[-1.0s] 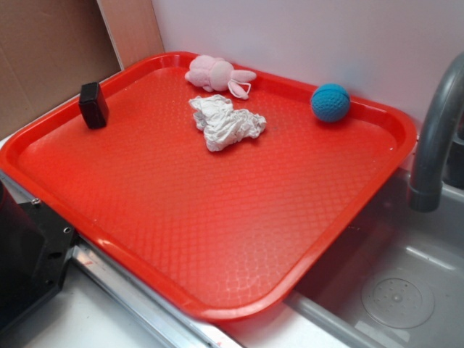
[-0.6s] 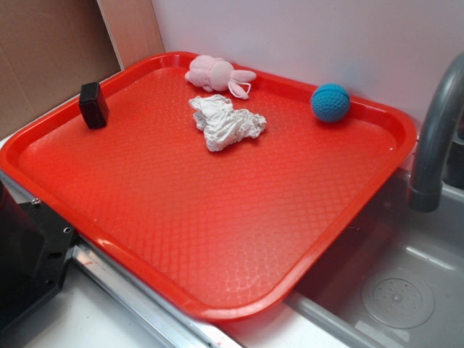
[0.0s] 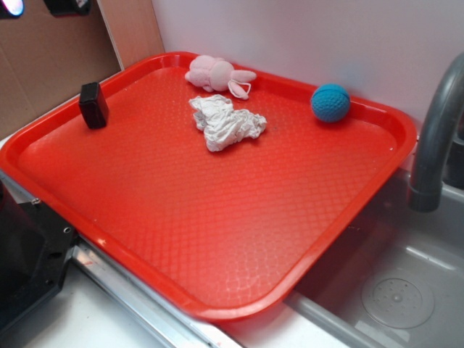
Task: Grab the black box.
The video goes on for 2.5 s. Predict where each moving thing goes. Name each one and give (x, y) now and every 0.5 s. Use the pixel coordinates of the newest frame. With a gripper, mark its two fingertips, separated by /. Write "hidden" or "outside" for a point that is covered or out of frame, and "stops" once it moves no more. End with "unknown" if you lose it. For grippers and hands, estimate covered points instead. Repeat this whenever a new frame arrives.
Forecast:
robot's right gripper: (24, 12)/(78, 10) (26, 13)/(80, 11) (66, 66)/(115, 61) (80, 103)/(128, 96) (84, 103)/(132, 97) (95, 115)/(130, 112)

